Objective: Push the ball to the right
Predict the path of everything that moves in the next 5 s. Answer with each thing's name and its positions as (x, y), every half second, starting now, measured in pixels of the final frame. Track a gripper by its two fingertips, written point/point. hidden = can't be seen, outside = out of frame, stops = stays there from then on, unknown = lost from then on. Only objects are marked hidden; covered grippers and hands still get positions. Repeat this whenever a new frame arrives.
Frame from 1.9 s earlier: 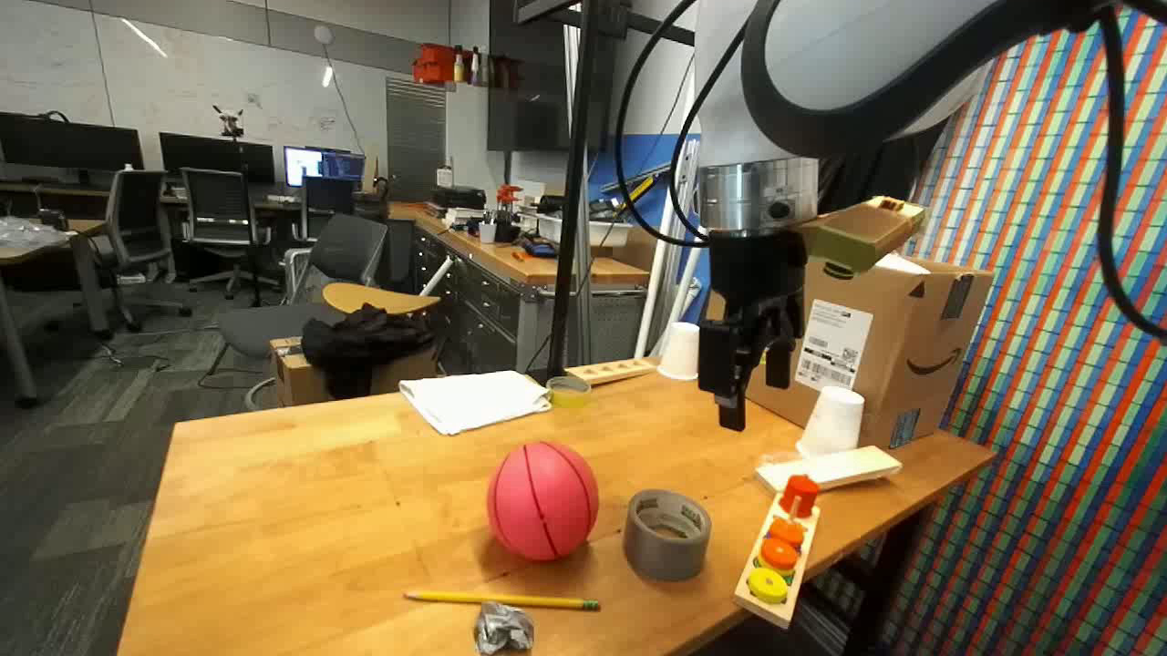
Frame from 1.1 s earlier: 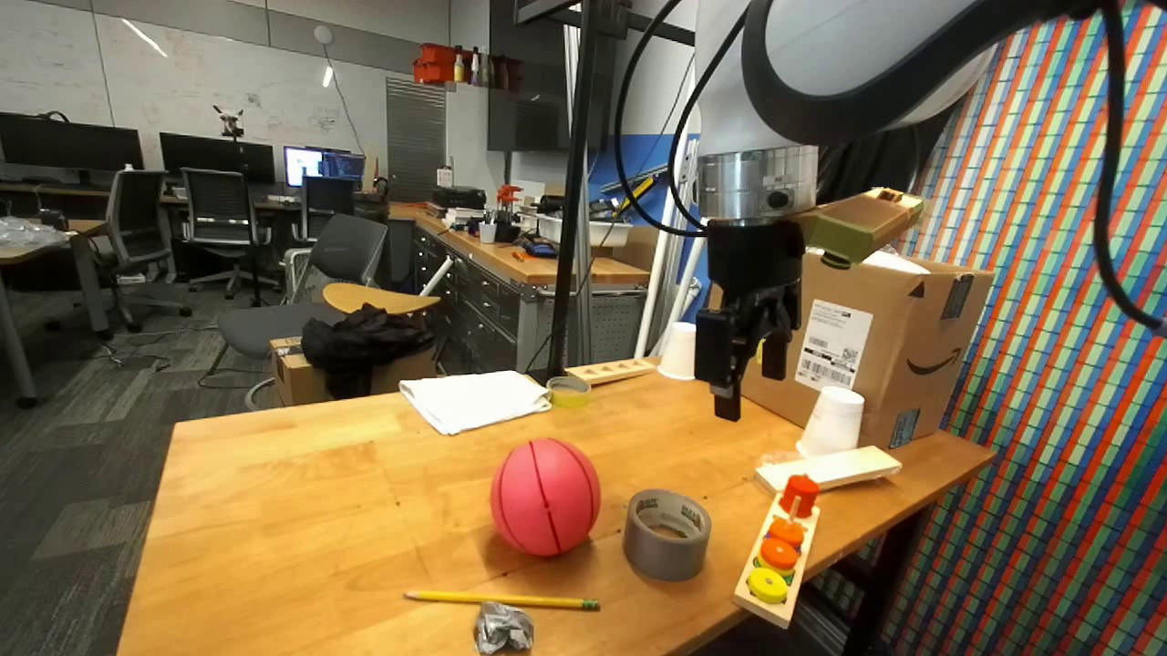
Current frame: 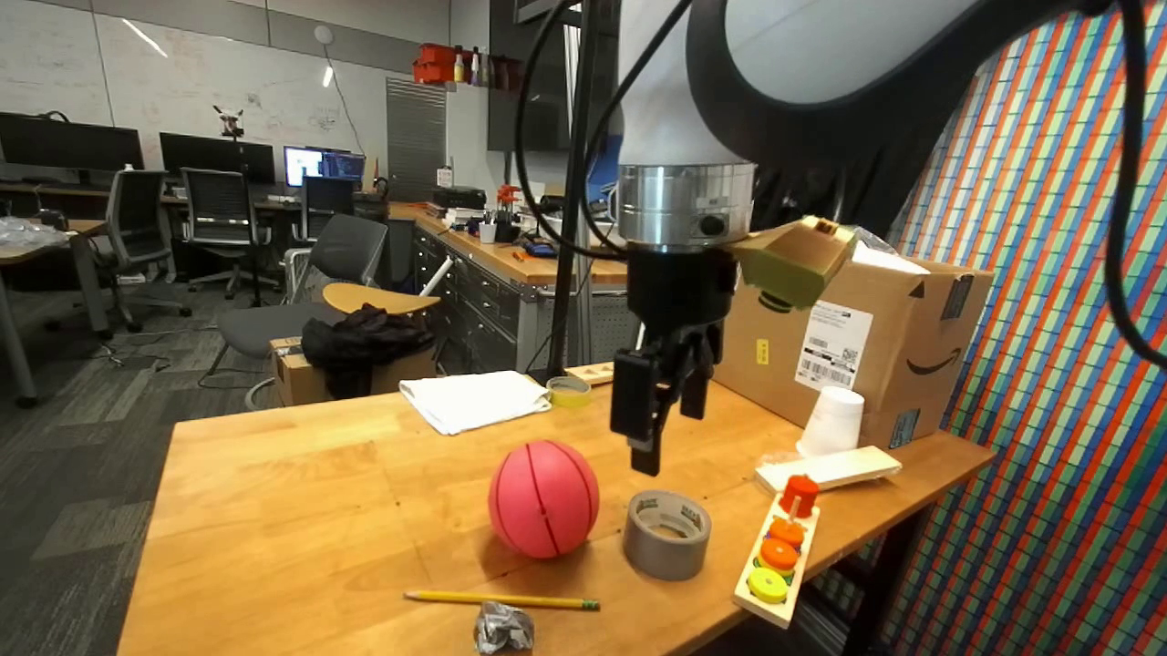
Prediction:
pink mini basketball: (543, 499) (543, 498) (552, 495) (561, 493) (593, 469) (620, 452) (603, 462) (561, 478) (514, 514) (516, 525) (551, 493)
gripper: (690, 415)/(648, 466) (508, 501)/(440, 587) (428, 563)/(353, 654) (486, 548)/(425, 605) (600, 435)/(551, 461) (668, 374)/(623, 408) (611, 466)/(566, 523) (506, 534)/(460, 618) (457, 546)/(407, 637) (420, 574)/outside (423, 594)/outside

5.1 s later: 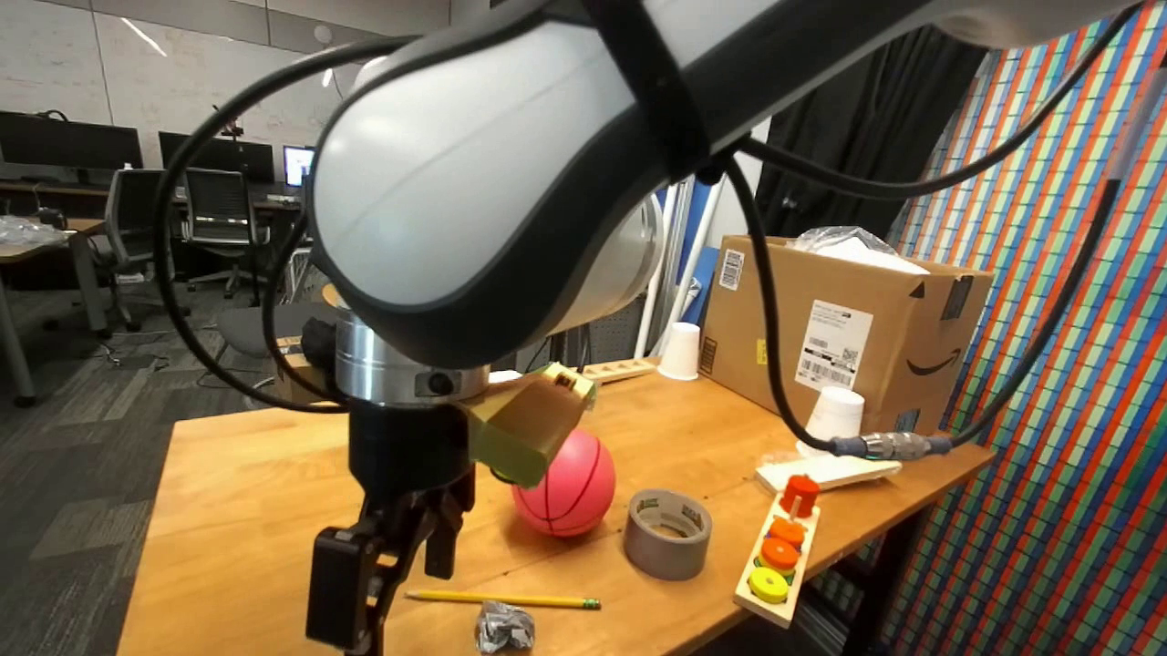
pink mini basketball: (562, 483) (547, 495) (547, 496) (571, 480) (594, 466) (581, 474) (564, 483) (528, 506) (503, 517) (543, 491) (559, 482)
gripper: (436, 576)/outside (476, 516)/(397, 572) (489, 527)/(408, 573) (586, 430)/(539, 472) (616, 404)/(590, 470) (551, 471)/(516, 558) (526, 503)/(470, 586) (517, 520)/(448, 585) (410, 564)/(317, 634) (401, 552)/(314, 625) (483, 530)/(419, 574)

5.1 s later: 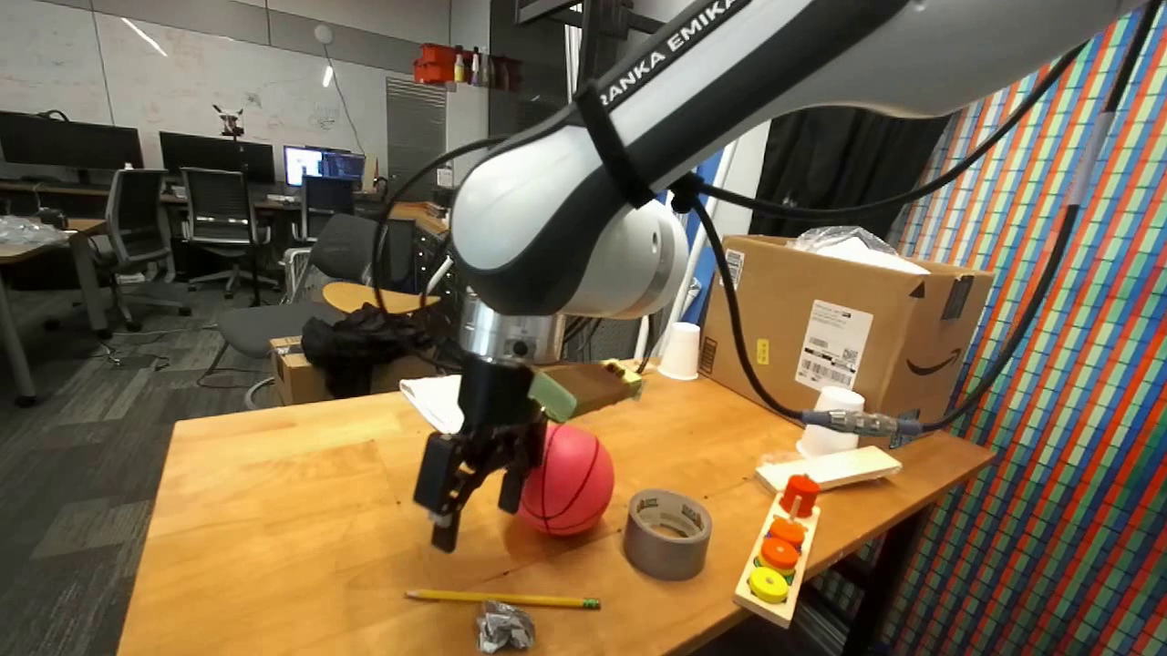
pink mini basketball: (562, 481) (625, 463) (688, 446) (731, 427) (702, 405) (714, 410) (734, 417) (742, 419) stops
gripper: (503, 513)/(444, 551) (633, 370)/(594, 391) (677, 357)/(640, 393) (659, 402)/(625, 447) (615, 405)/(579, 450) (607, 382)/(570, 418) (642, 405)/(607, 437) (670, 402)/(649, 437) (691, 410)/(680, 446) (710, 425)/(710, 458) (720, 425)/(733, 457)

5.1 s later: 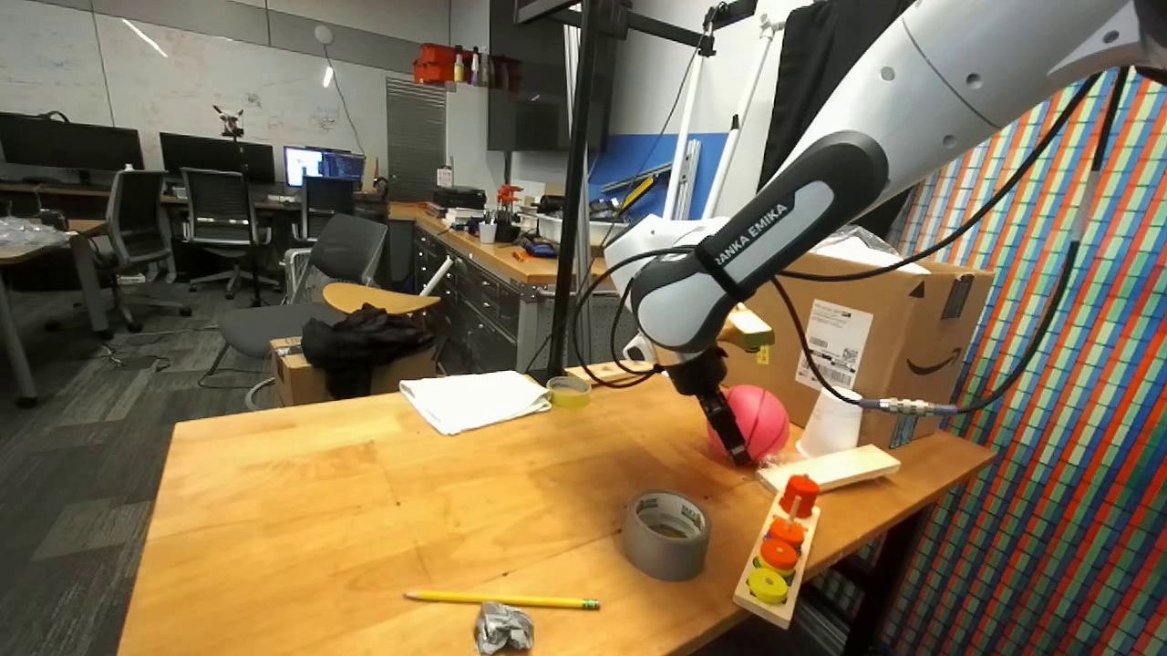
pink mini basketball: (748, 425) (748, 421) (749, 418) (758, 414) (757, 411) (748, 410) (738, 408) (711, 437) (707, 454) (715, 440) (722, 426)
gripper: (726, 427)/(744, 459) (735, 423)/(761, 456) (726, 403)/(751, 440) (734, 383)/(745, 429) (764, 374)/(762, 424) (794, 330)/(778, 379) (799, 300)/(768, 348) (706, 354)/(664, 396) (654, 401)/(603, 436) (637, 440)/(591, 466) (702, 470)/(679, 492)

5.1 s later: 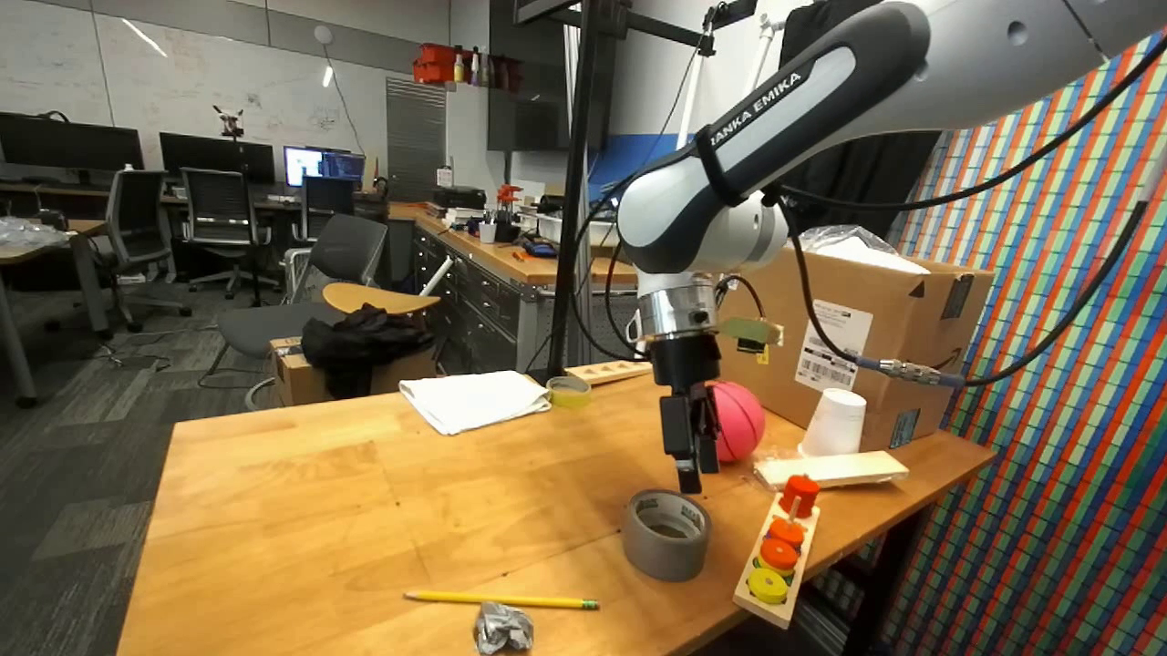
pink mini basketball: (724, 423) (752, 423) (759, 423) (757, 422) (759, 421) (764, 422) stops
gripper: (712, 473)/(695, 493) (712, 481)/(712, 499) (737, 474)/(738, 491) (746, 462)/(745, 479) (755, 436)/(743, 453) (763, 385)/(736, 408) (797, 387)/(762, 421) (785, 405)/(738, 441) (794, 426)/(735, 454) (804, 440)/(746, 465) (813, 443)/(757, 466)

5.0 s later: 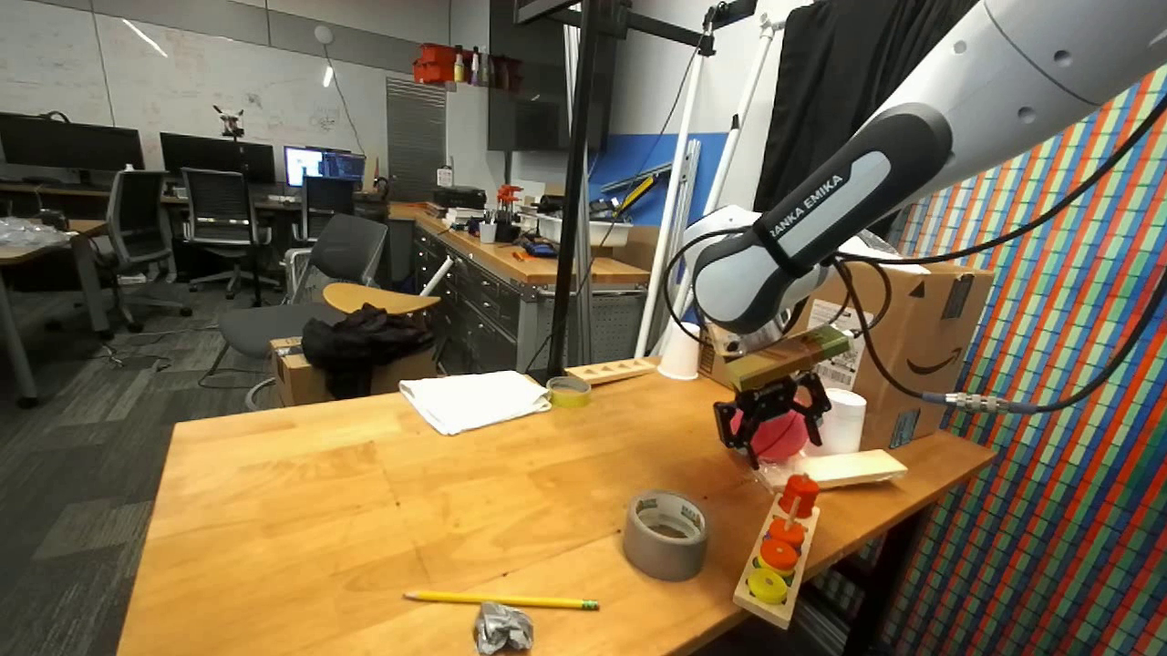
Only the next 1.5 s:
pink mini basketball: (770, 423) (734, 419) (699, 415) (666, 412)
gripper: (813, 443)/(757, 466) (836, 361)/(778, 374) (807, 319)/(746, 326) (807, 327)/(745, 334)

